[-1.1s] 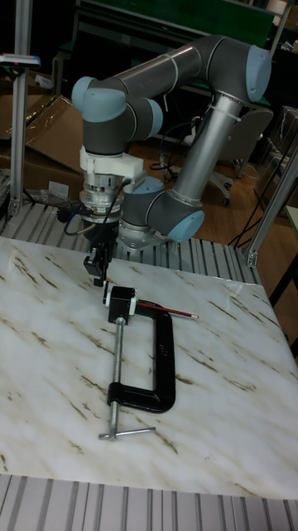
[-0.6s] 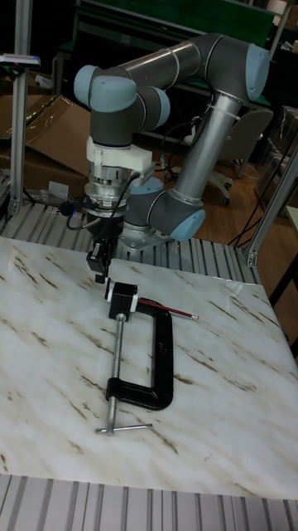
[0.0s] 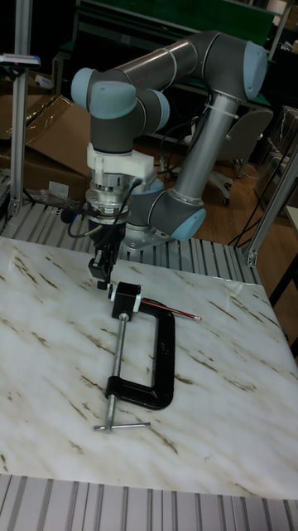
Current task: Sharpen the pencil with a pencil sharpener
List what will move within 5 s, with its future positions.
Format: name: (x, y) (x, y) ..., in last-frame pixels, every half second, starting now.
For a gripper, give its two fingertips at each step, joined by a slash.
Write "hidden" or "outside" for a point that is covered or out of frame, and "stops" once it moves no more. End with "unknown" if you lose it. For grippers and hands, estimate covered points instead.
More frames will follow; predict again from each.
black two-finger gripper: (101, 288)/(104, 284) (99, 295)/(102, 290) (97, 302)/(100, 297) (95, 308)/(98, 304) (95, 309)/(98, 305) (95, 310)/(97, 305) (94, 311)/(97, 306) (97, 310)/(99, 305) (99, 310)/(102, 305) (101, 309)/(103, 304) (102, 306)/(104, 302)

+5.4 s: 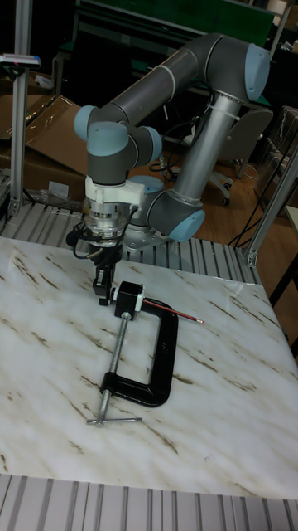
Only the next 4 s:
black two-finger gripper: (103, 305)/(105, 300) (101, 305)/(104, 299) (99, 306)/(102, 297) (93, 296)/(99, 287) (86, 278)/(96, 270) (86, 268)/(97, 262) (97, 270)/(104, 266) (107, 271)/(111, 271) (106, 269)/(109, 269)

